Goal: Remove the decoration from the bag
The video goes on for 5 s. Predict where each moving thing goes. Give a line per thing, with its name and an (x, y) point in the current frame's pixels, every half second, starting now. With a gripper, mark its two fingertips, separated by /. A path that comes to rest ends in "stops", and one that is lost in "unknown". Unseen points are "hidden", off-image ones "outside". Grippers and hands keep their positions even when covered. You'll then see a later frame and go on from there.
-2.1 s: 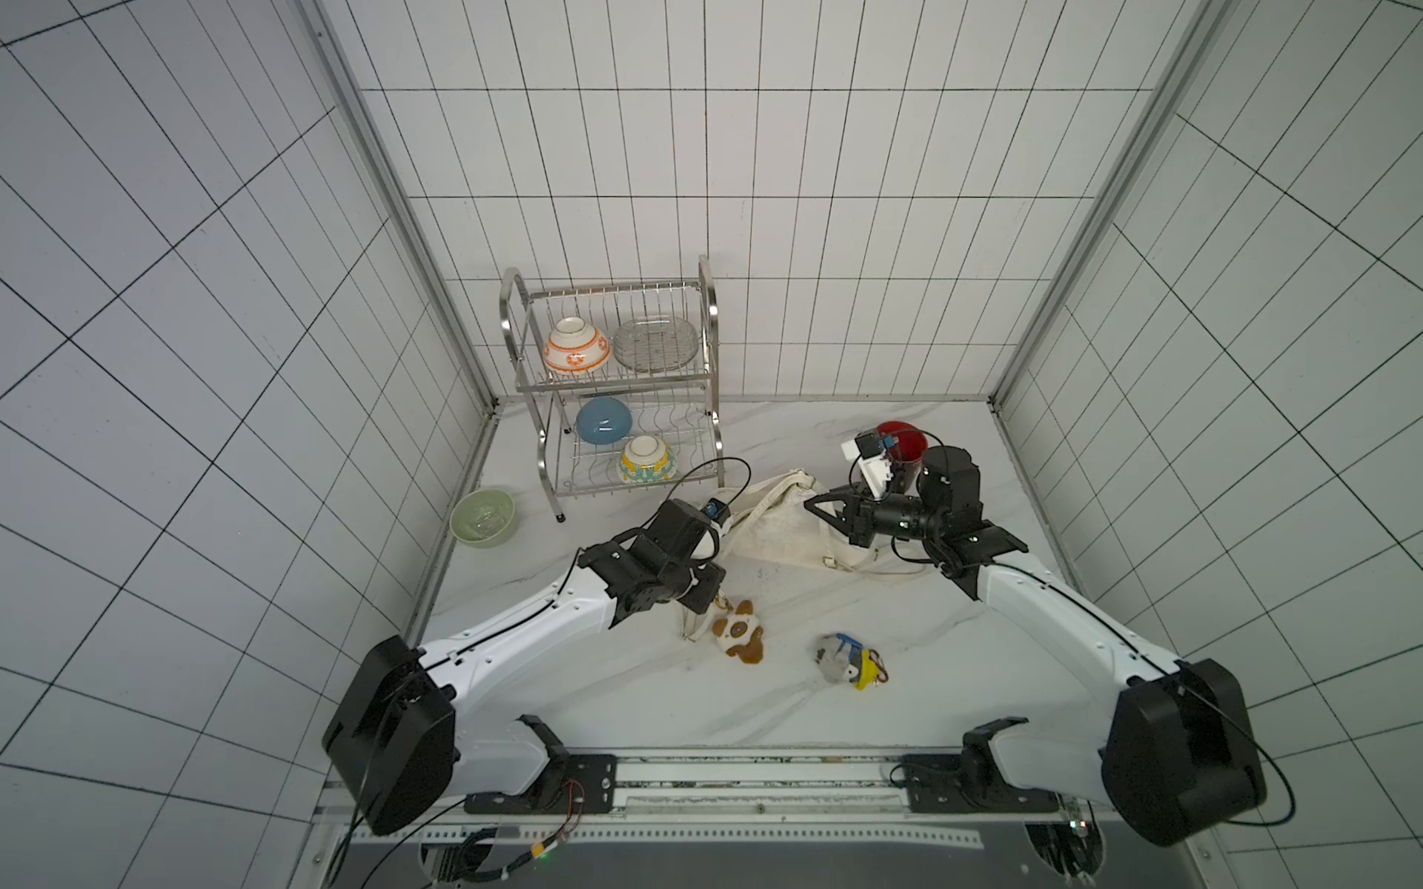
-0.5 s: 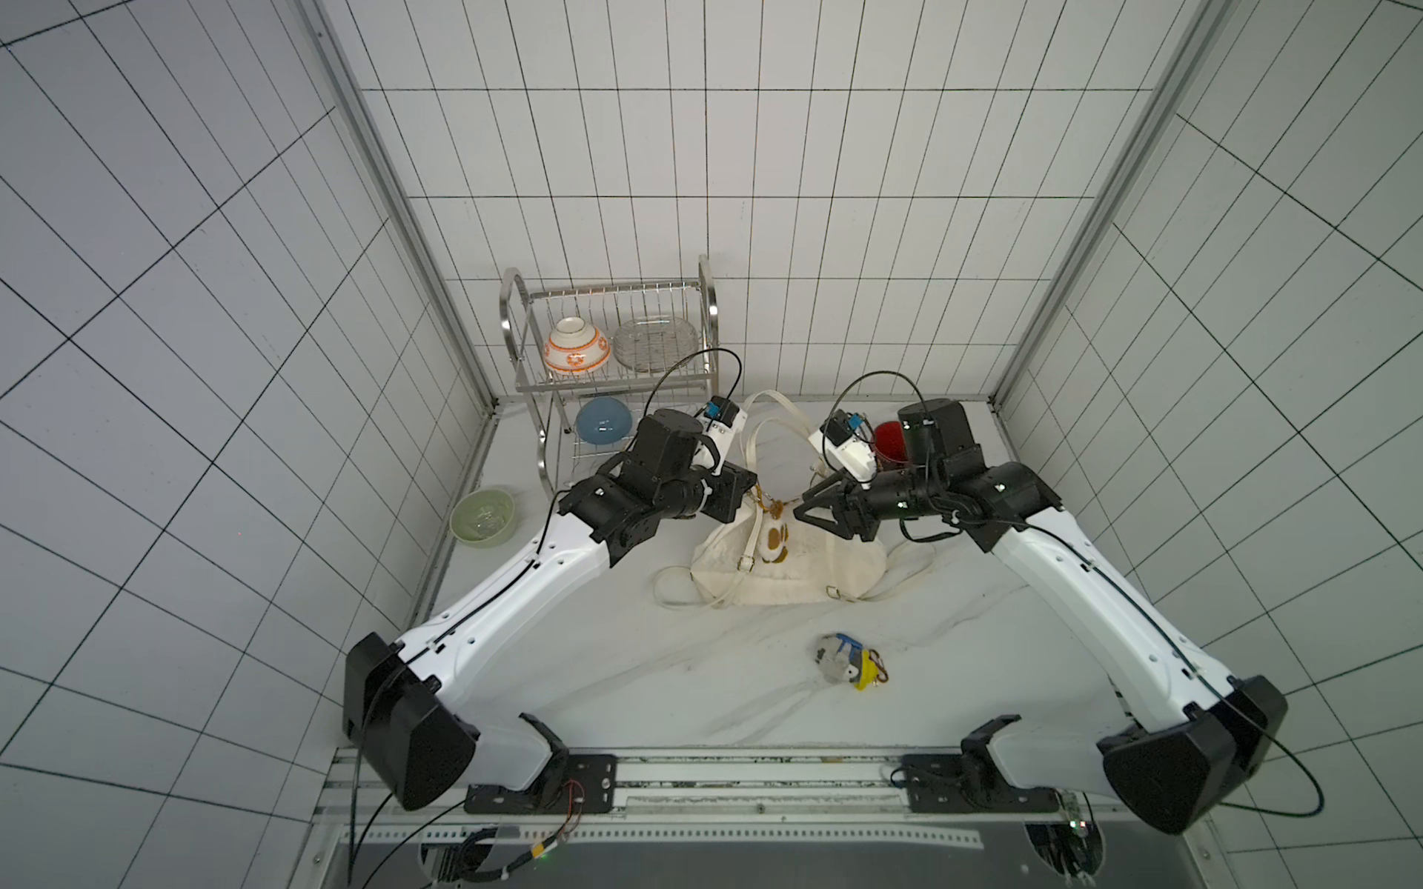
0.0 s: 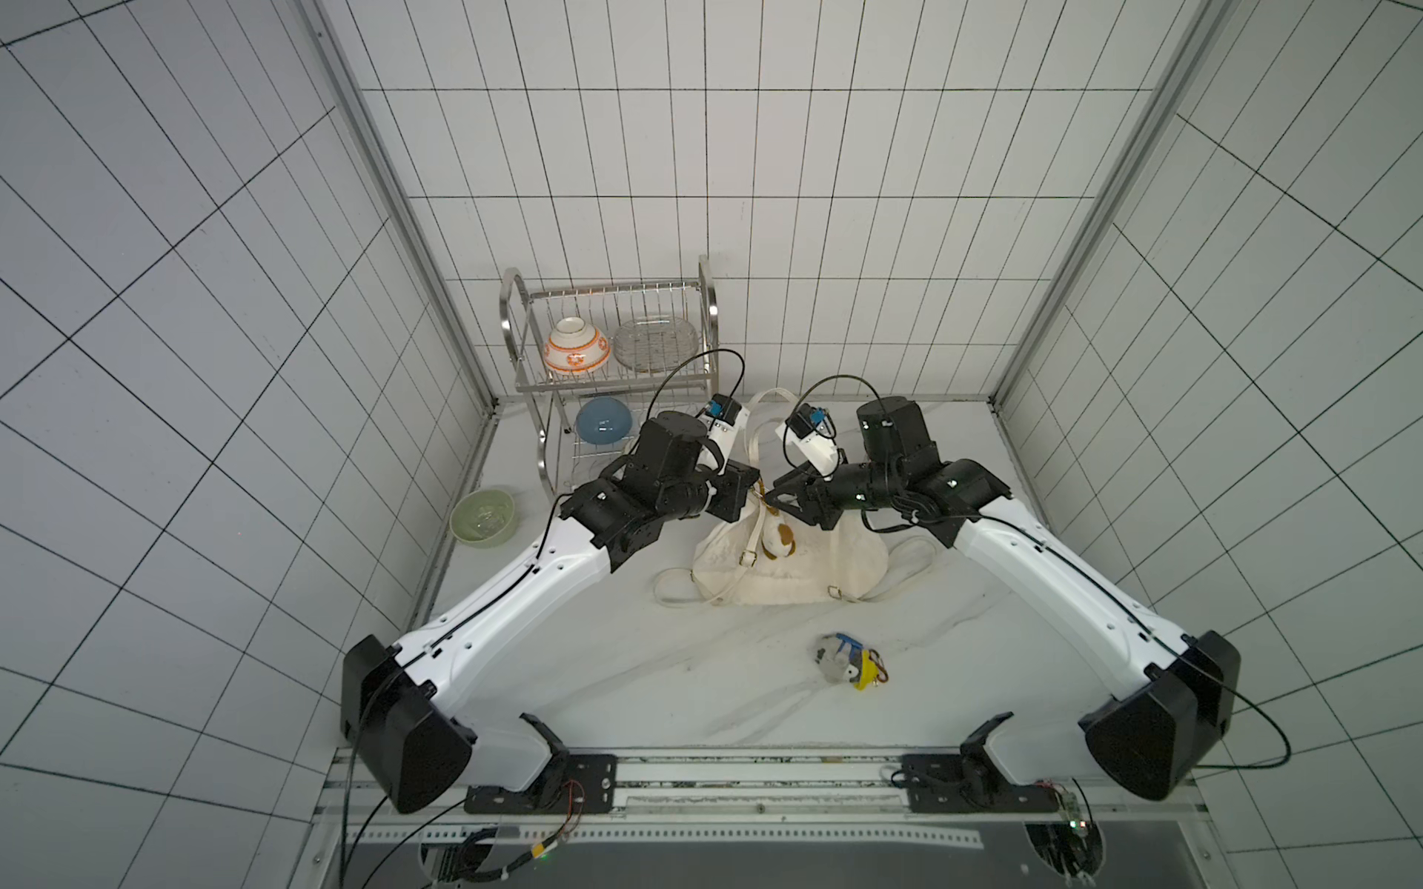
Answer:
cream canvas bag: (787, 549) (787, 549) (788, 549) (789, 551) (791, 555) (799, 564) (814, 578) (812, 578) (816, 569) (760, 585) (760, 605)
brown and white plush charm: (776, 531) (778, 531) (774, 533) (775, 535) (785, 538) (799, 542) (818, 553) (816, 558) (827, 542) (740, 593) (763, 622)
robot's left gripper: (753, 474)/(755, 474) (755, 475)/(756, 475) (755, 472)/(757, 473) (751, 462)/(762, 464) (738, 465)/(759, 475) (739, 453)/(757, 487) (781, 434)/(783, 478) (805, 452)/(804, 469) (779, 460)/(779, 462) (726, 493)/(727, 495) (760, 505)/(761, 506)
robot's right gripper: (765, 499)/(775, 487) (754, 493)/(763, 481) (756, 508)/(763, 499) (767, 514)/(769, 510) (780, 509)/(782, 506) (794, 520)/(795, 517) (806, 525)/(806, 522) (803, 531)/(804, 529) (813, 511)/(814, 508) (813, 481)/(813, 477) (813, 521)/(820, 511)

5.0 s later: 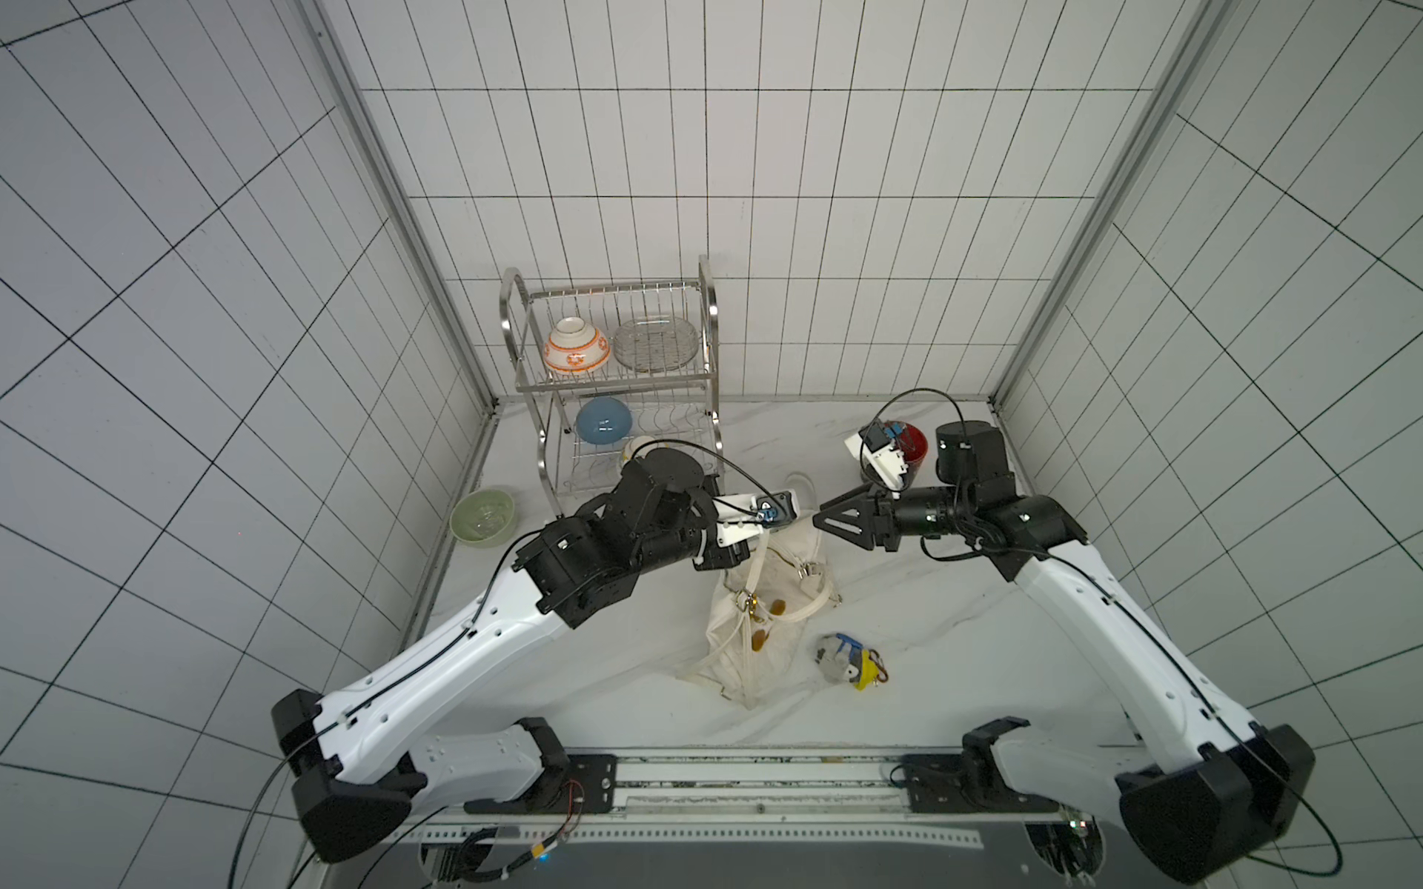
brown and white plush charm: (763, 622) (760, 614) (758, 606) (756, 600) (758, 600) (767, 599) (766, 597) (762, 595) (761, 591) stops
robot's left gripper: (760, 505)/(761, 506) (762, 493)/(762, 495) (747, 479)/(748, 480) (744, 476)/(745, 477) (746, 477)/(746, 479) (745, 479)/(753, 498) (698, 480)/(732, 525) (710, 551)/(742, 591) (737, 564)/(760, 593) (738, 575)/(740, 578) (738, 569)/(740, 572)
robot's right gripper: (813, 521)/(820, 511) (802, 572)/(815, 550) (777, 604)/(782, 575) (772, 615)/(776, 580) (762, 623)/(767, 593) (778, 569)/(779, 566) (777, 546)/(778, 544) (770, 539)/(771, 537) (768, 536)/(768, 534) (775, 531)/(775, 529) (777, 529)/(790, 510)

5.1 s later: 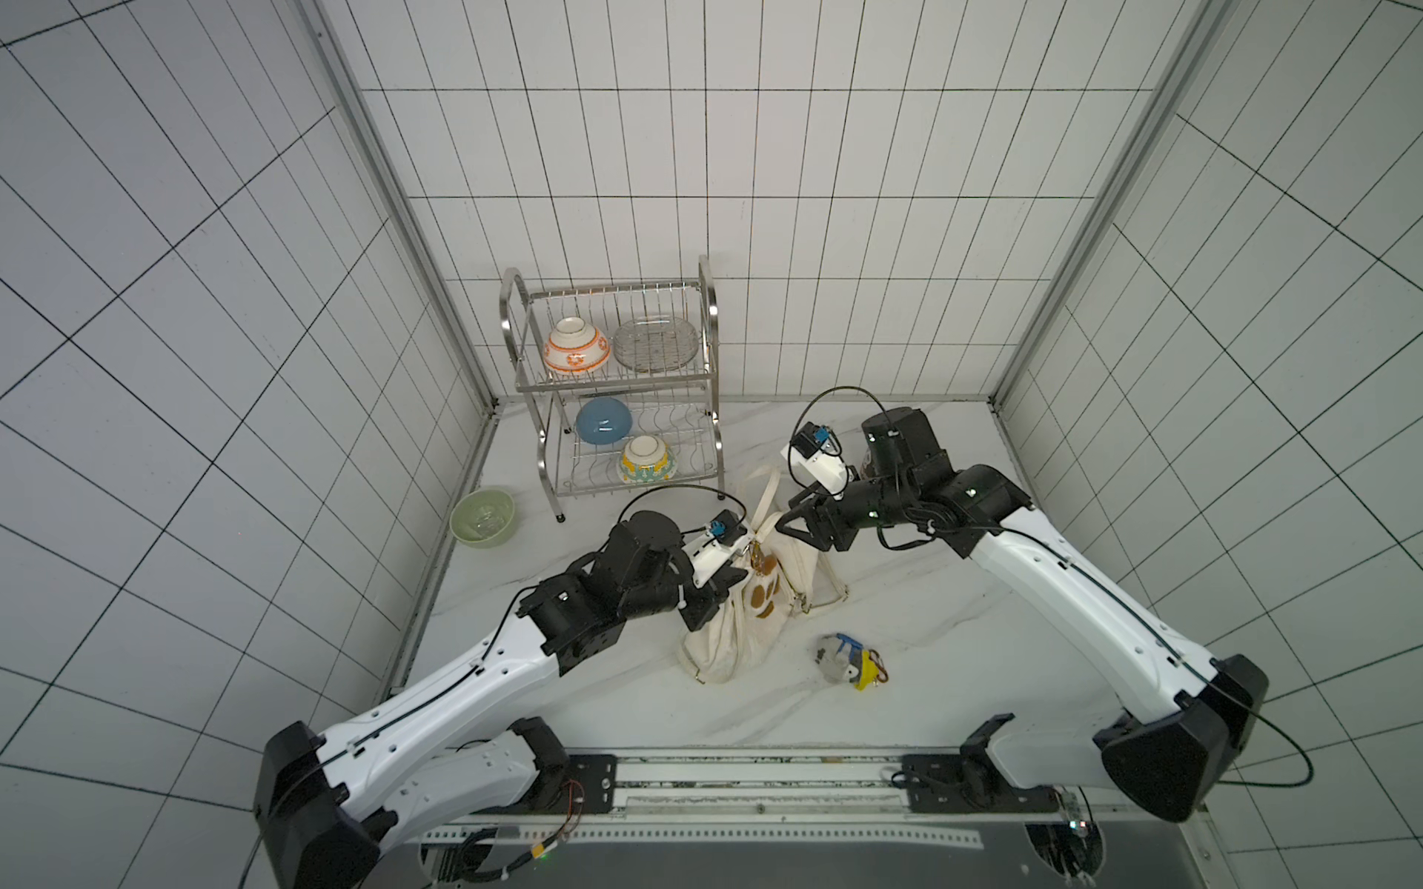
robot's left gripper: (740, 568)/(742, 571) (747, 558)/(749, 560) (750, 556)/(751, 559) (753, 548)/(755, 550) stops
robot's right gripper: (778, 525)/(791, 506) (804, 540)/(819, 525) (765, 530)/(778, 523) (756, 527)/(766, 521) stops

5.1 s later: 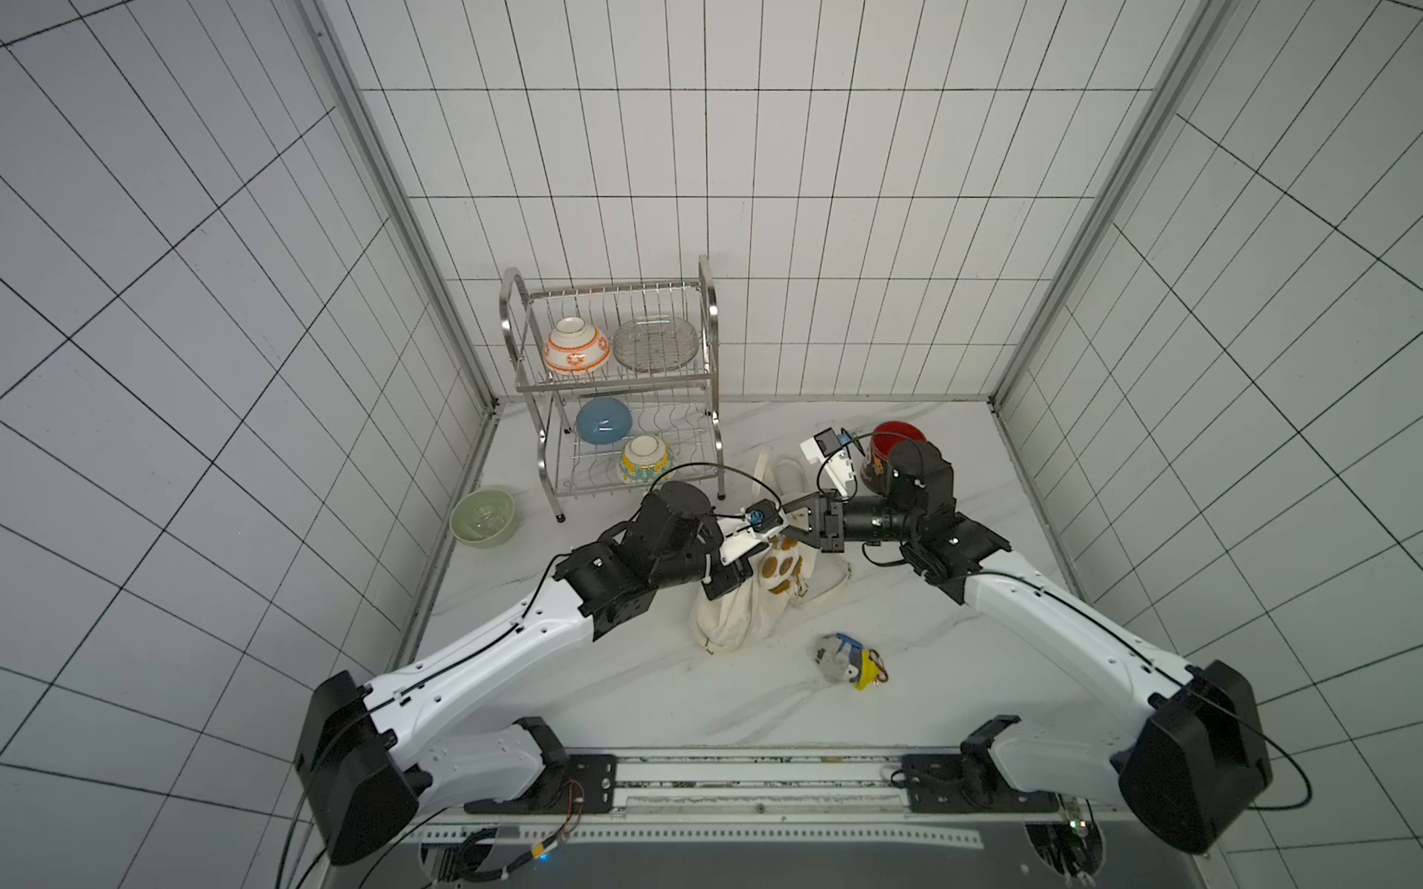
cream canvas bag: (756, 580) (754, 576) (747, 571) (753, 564) (755, 556) (756, 548) (763, 548) stops
brown and white plush charm: (780, 565) (778, 562) (789, 562) (792, 559) (785, 559) (785, 555) (789, 547) (793, 539) stops
robot's left gripper: (762, 541)/(763, 544) (757, 532)/(758, 535) (747, 521)/(753, 531) (748, 500)/(764, 530) (768, 509)/(769, 511) (783, 496)/(784, 498) (784, 493)/(784, 495) (783, 503)/(784, 505) (787, 506)/(788, 508) (787, 510)/(787, 512) (776, 501)/(777, 504)
robot's right gripper: (762, 520)/(763, 519) (776, 521)/(777, 520) (787, 520)/(788, 518) (789, 518)/(791, 516) (787, 517)/(787, 517) (791, 508)/(792, 507) (804, 511)/(808, 508) (797, 502)/(800, 495) (793, 500)/(793, 493) (790, 493)/(787, 490) (805, 498)/(804, 497)

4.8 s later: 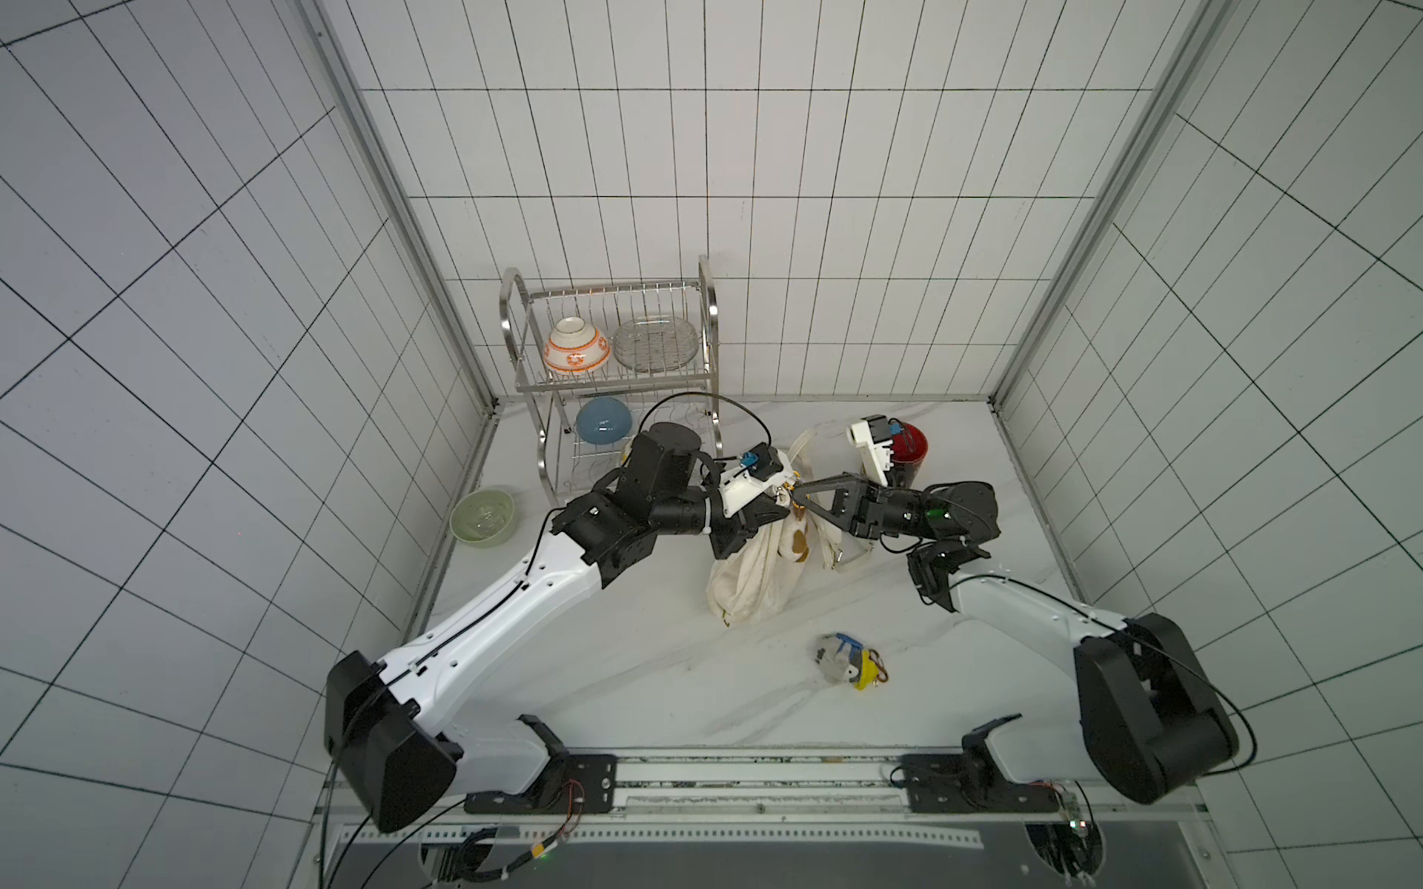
brown and white plush charm: (800, 536) (809, 553) (815, 568) stops
robot's right gripper: (794, 490)/(793, 489) (809, 512)/(809, 510) (808, 532)/(808, 531) (812, 540)/(812, 539) (816, 540)/(816, 537) (832, 551)/(837, 539) (824, 554)/(840, 524) (805, 523)/(818, 503) stops

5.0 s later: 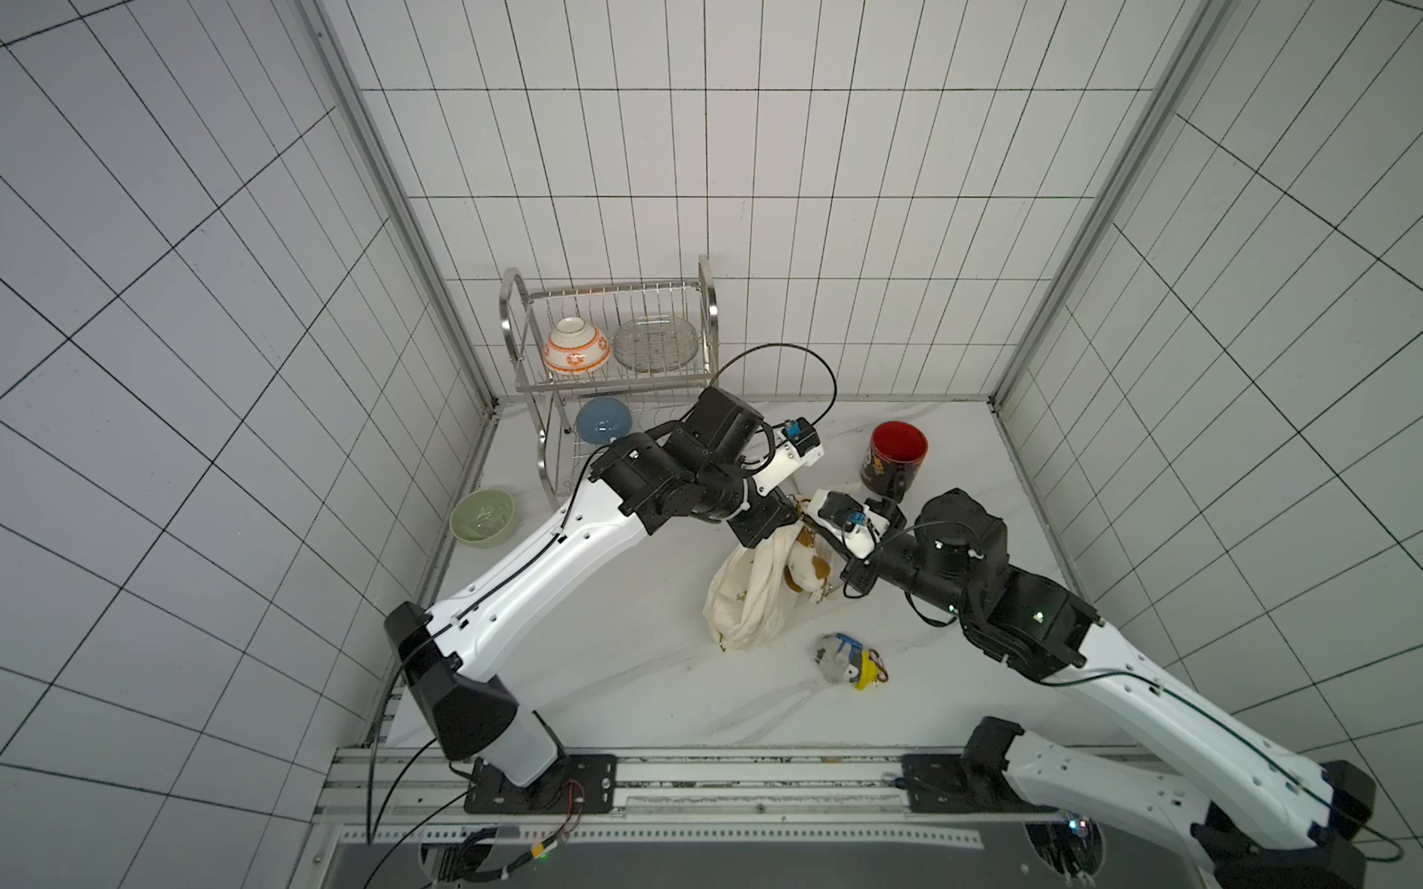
cream canvas bag: (763, 573) (756, 578) (745, 586) (740, 594) (742, 599) (745, 602) (744, 604) (743, 602) (743, 598) stops
brown and white plush charm: (809, 565) (807, 573) (799, 597) (800, 615) (807, 628) (809, 635) (805, 637) (795, 635) (783, 616) (792, 598) (803, 585)
robot's left gripper: (792, 515)/(794, 518) (788, 523)/(790, 527) (780, 546)/(781, 550) (773, 558)/(774, 570) (778, 569)/(778, 574) (781, 584)/(781, 589) (783, 596)/(783, 600) (788, 596)/(788, 601) (779, 579)/(780, 590) (779, 554)/(782, 570) (780, 540)/(782, 546)
robot's right gripper: (807, 518)/(811, 510) (803, 531)/(806, 524) (797, 558)/(798, 551) (786, 584)/(787, 578) (798, 595)/(799, 588) (798, 604)/(798, 597) (795, 610)/(795, 604) (795, 604)/(796, 599) (778, 566)/(779, 561) (779, 524)/(780, 520) (789, 506)/(790, 503)

